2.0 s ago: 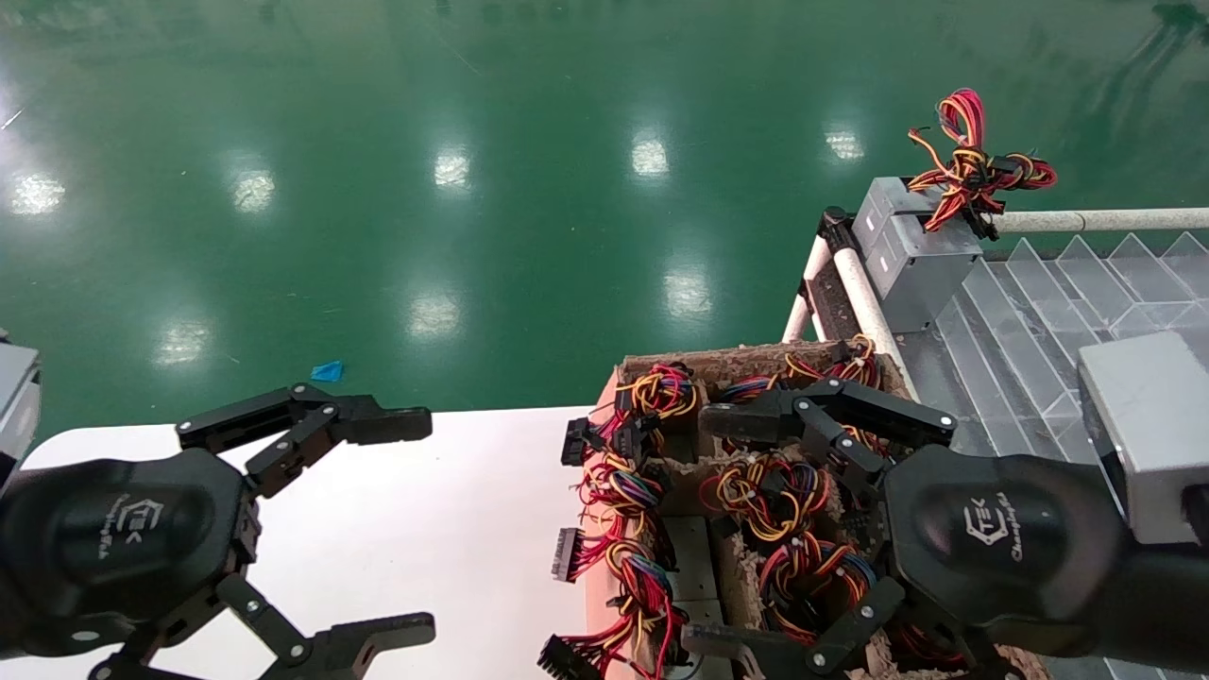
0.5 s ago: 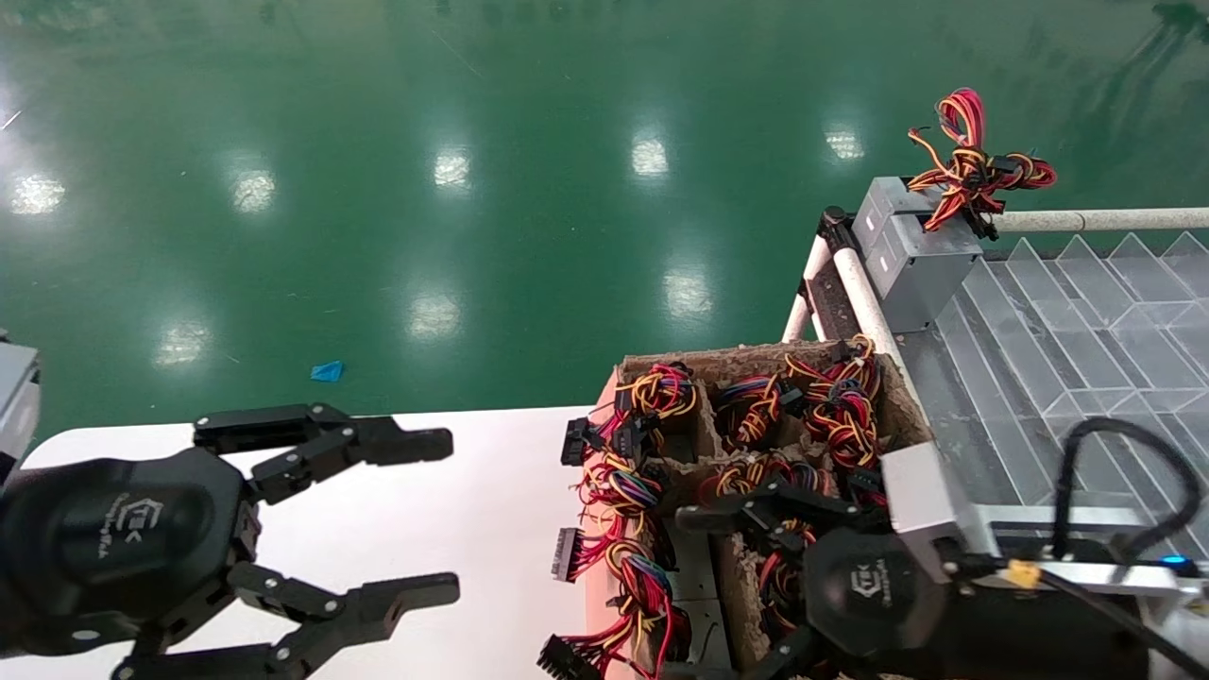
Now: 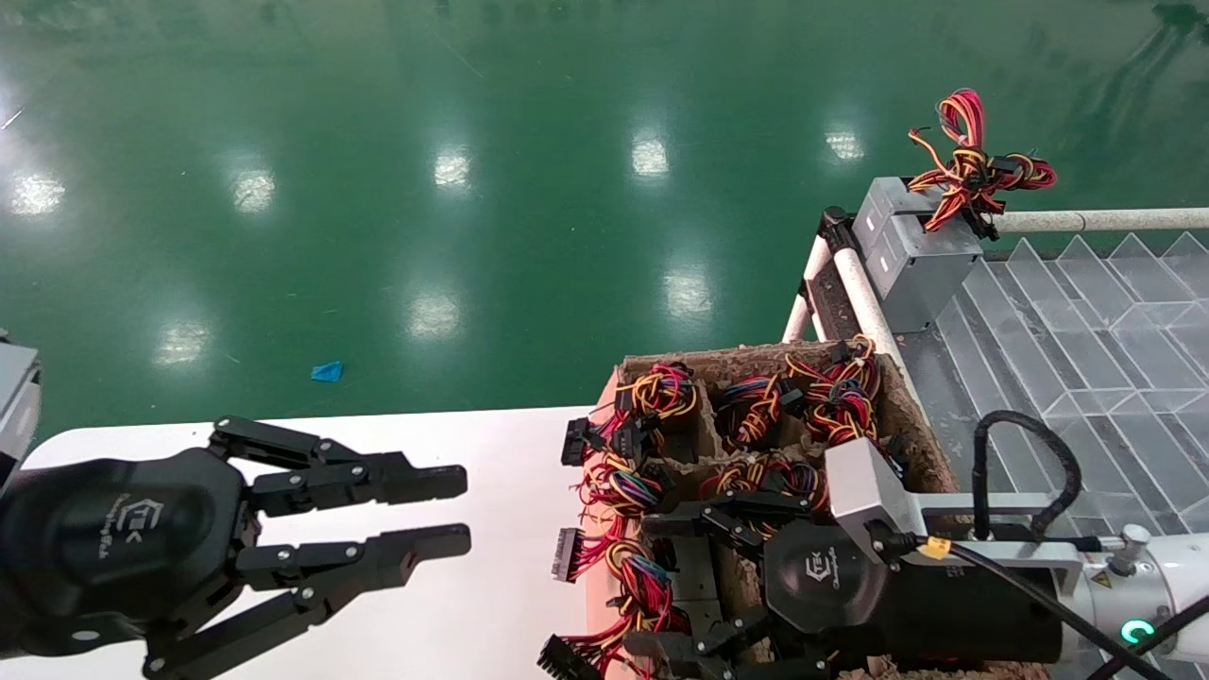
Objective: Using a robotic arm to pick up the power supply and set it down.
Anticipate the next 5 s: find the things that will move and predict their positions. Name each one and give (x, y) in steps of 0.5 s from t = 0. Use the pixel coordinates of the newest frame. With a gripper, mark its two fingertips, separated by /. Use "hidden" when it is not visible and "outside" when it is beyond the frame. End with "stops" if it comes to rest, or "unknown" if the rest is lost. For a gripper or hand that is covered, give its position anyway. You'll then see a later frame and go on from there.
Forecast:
grey power supply with coloured cables: (684, 663) (684, 663) (689, 637) (713, 558) (789, 349) (915, 224) (1020, 293) (1027, 296) (1003, 303) (969, 295) (947, 291)
robot's left gripper: (463, 554)/(461, 481) (466, 526)/(466, 505) stops
robot's right gripper: (656, 643)/(667, 540) (645, 615)/(652, 555) (654, 586)/(657, 562) (692, 426)/(694, 404) (902, 41)/(907, 22) outside (1180, 50)/(1196, 41) (1170, 116)/(1187, 110) (1086, 116)/(1101, 111) (1009, 101)/(1023, 96) (993, 137)/(1006, 132)

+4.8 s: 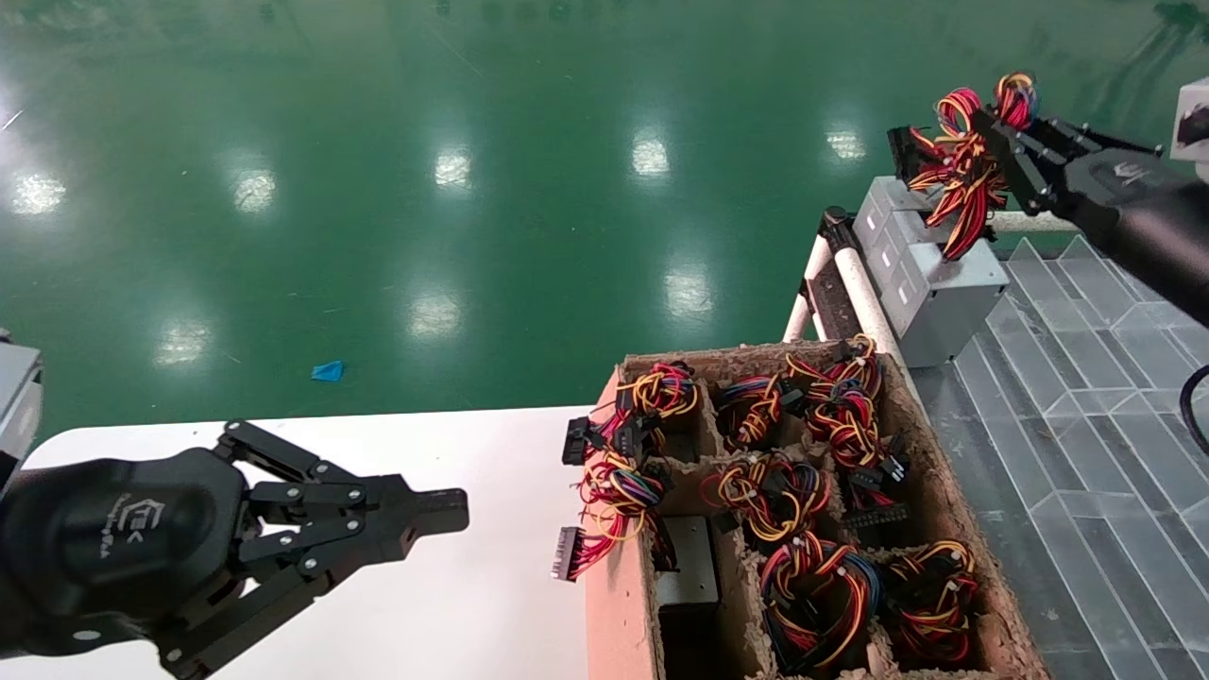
robot's left gripper: (467, 520)/(466, 511) (467, 520)/(466, 511) (467, 520)/(466, 511) (467, 520)/(466, 510) (466, 520)/(466, 510) (465, 538)/(464, 494) (454, 582)/(452, 459) (435, 618)/(435, 435) (428, 628)/(429, 429) stops
robot's right gripper: (996, 122)/(1010, 117) (997, 140)/(1009, 135) (1000, 113)/(1021, 104) (941, 87)/(989, 54) (879, 132)/(940, 75) (824, 214)/(876, 137) (771, 351)/(804, 247) (727, 571)/(739, 414) (720, 646)/(725, 469) (722, 625)/(729, 454) (722, 619)/(730, 449)

